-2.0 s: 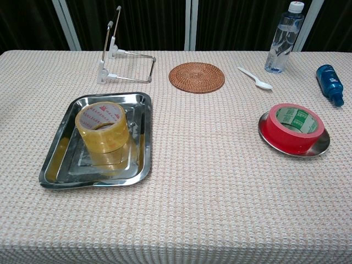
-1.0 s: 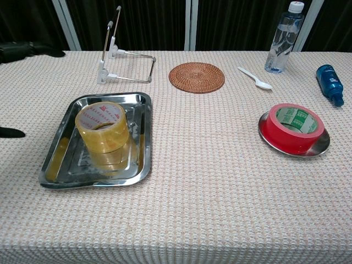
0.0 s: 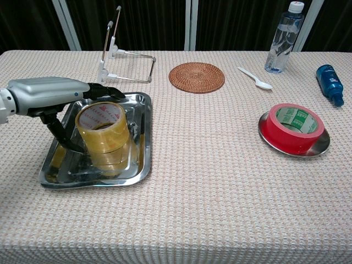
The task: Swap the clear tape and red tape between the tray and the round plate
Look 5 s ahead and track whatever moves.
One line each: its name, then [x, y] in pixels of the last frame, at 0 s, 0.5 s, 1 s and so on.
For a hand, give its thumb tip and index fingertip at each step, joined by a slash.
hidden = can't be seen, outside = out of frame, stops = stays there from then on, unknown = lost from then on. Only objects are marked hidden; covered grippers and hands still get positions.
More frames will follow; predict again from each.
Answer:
clear yellowish tape roll: [102, 127] [108, 119] [140, 86] [180, 99] [193, 103] stops
red tape roll: [294, 127] [294, 127] [294, 127] [294, 127] [294, 127] [294, 127] [294, 127] [293, 125] [284, 111] [219, 125] [204, 135]
left robot hand: [85, 151]/[125, 97] [95, 137]/[129, 98] [127, 104]/[161, 63] [169, 114]/[200, 78] [172, 111]/[205, 70] [58, 103]/[83, 48] outside outside outside outside outside
right robot hand: outside outside outside outside outside outside [327, 141]/[294, 84] [306, 144]/[275, 90] [298, 129]/[271, 87] [237, 141]/[203, 100] [215, 152]/[172, 98]

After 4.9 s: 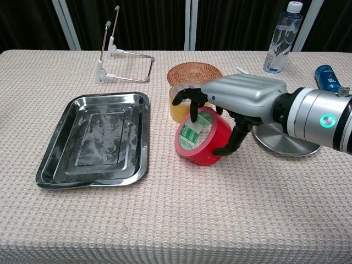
clear yellowish tape roll: [190, 103] [190, 103] [190, 103] [190, 104] [192, 104] [197, 102] [201, 97] [215, 88] [280, 104] [290, 119] [287, 122]
red tape roll: [203, 136] [209, 133] [209, 133] stops
right robot hand: [213, 153]/[173, 104] [224, 147]/[169, 76] [201, 107]/[163, 47] [181, 106]/[153, 57] [182, 113]/[158, 68] [186, 113]/[165, 70] [190, 107]/[170, 65] [205, 99]/[182, 55] [271, 116]/[242, 68] [284, 132]/[254, 84] [289, 133]/[254, 76]

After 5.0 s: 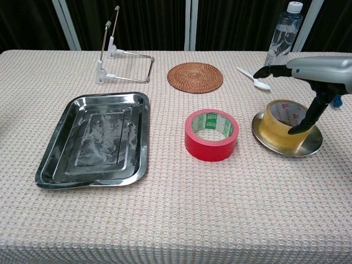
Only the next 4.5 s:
red tape roll: [212, 135] [212, 135] [212, 135] [212, 135] [212, 135] [212, 135] [200, 133] [143, 119] [110, 114] [111, 118]
left robot hand: outside [19, 135]/[53, 59] [110, 146]/[153, 84] [174, 152]/[222, 100] [189, 152]/[237, 107] [189, 154]/[234, 115] [182, 149]/[222, 113] [127, 136]/[164, 97] [87, 128]/[121, 83] [78, 126]/[109, 76]

